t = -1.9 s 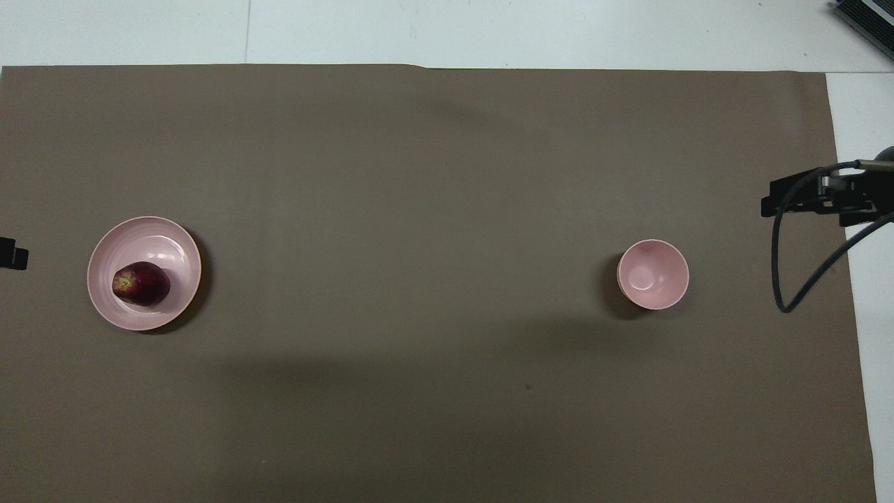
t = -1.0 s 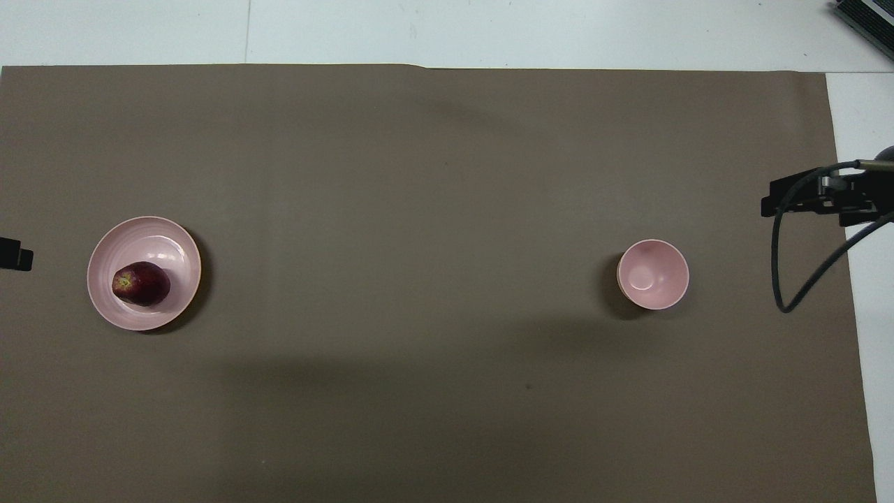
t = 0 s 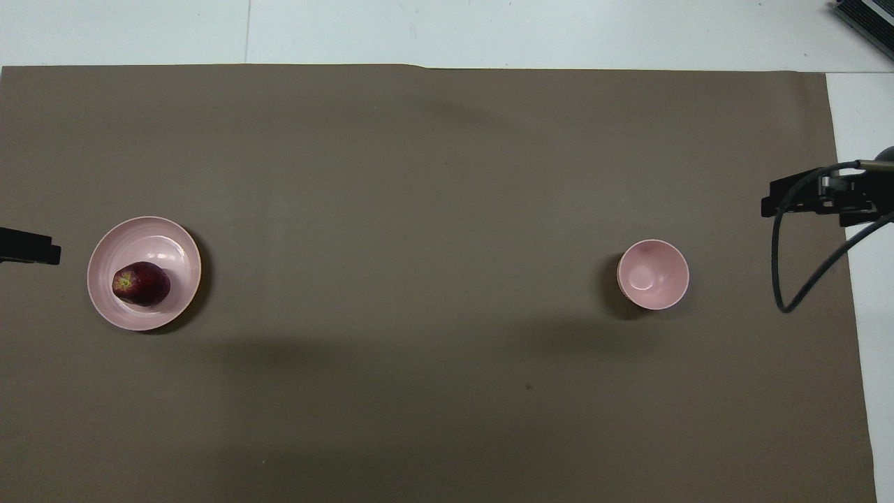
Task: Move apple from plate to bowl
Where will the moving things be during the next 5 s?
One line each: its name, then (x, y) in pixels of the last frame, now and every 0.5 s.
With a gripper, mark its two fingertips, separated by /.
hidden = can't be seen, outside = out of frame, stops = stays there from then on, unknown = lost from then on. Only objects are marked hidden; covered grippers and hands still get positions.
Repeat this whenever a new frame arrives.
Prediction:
dark red apple: (141, 284) (141, 284) (141, 284) (141, 284) (141, 284) (141, 284) (141, 284) (141, 283) (141, 279) (158, 266) (206, 266)
robot's left gripper: (47, 254)/outside (80, 256)/(8, 256) (111, 265)/(47, 266) (129, 273)/(69, 274) (149, 275)/(94, 277) (154, 275)/(100, 276) (152, 274)/(105, 275) (149, 273)/(112, 274) (148, 271)/(112, 273) (161, 252)/(125, 255) (213, 257)/(181, 261)

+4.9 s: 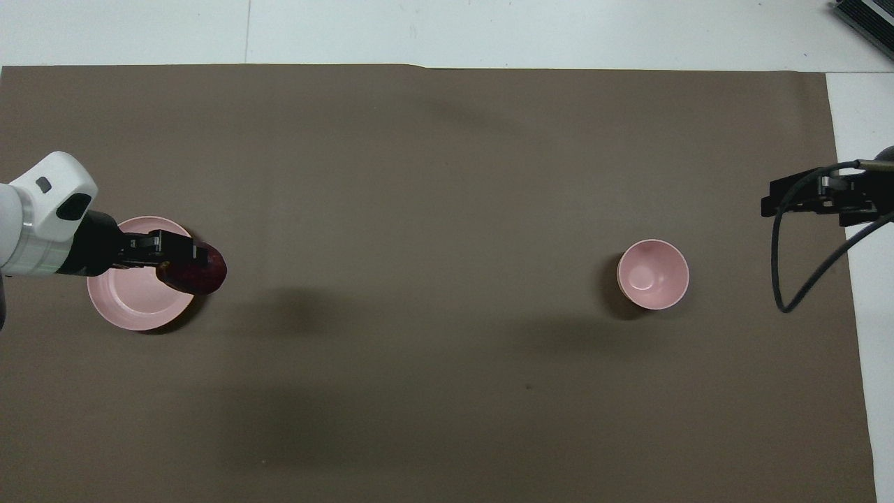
dark red apple: (191, 267) (263, 263) (338, 263) (409, 275) (427, 281) (426, 281) (425, 280) (422, 278) (419, 279) (423, 279) (458, 278)
robot's left gripper: (197, 254)/(165, 259) (278, 252)/(251, 258) (342, 247)/(317, 254) (415, 260)/(388, 265) (432, 266)/(404, 273) (431, 265)/(403, 273) (430, 264)/(402, 272) (427, 261)/(399, 270) (426, 260)/(397, 269) (417, 263)/(369, 271) (369, 264)/(317, 266)
robot's right gripper: (842, 216)/(767, 207) (842, 216)/(767, 207) (823, 219)/(751, 212) (694, 257)/(637, 227) (565, 279)/(523, 228) (490, 286)/(463, 223) (458, 312)/(436, 246) (444, 307)/(428, 252) (441, 306)/(427, 257) (438, 308)/(423, 260) (473, 298)/(452, 255)

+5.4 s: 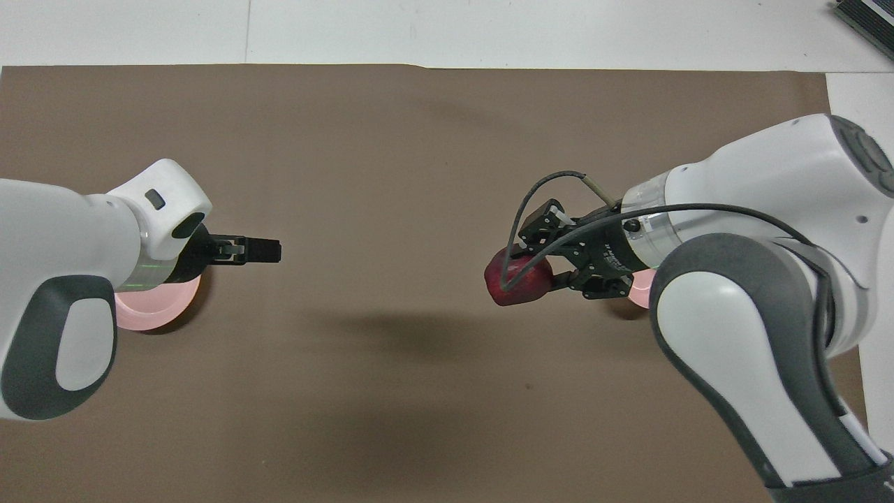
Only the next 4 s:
dark red apple: (518, 277) (607, 268) (660, 251) (655, 258) (649, 265) (645, 272) stops
robot's left gripper: (279, 252)/(221, 251) (154, 194)/(79, 190) (67, 192)/outside (63, 221)/outside (63, 247)/outside (58, 247)/outside (61, 247)/outside stops
robot's right gripper: (541, 284)/(510, 254) (633, 258)/(594, 253) (688, 234)/(648, 246) (689, 248)/(653, 260) (672, 258)/(631, 272) (725, 231)/(669, 244) (777, 232)/(712, 235) (835, 237)/(759, 236) (834, 236)/(759, 234)

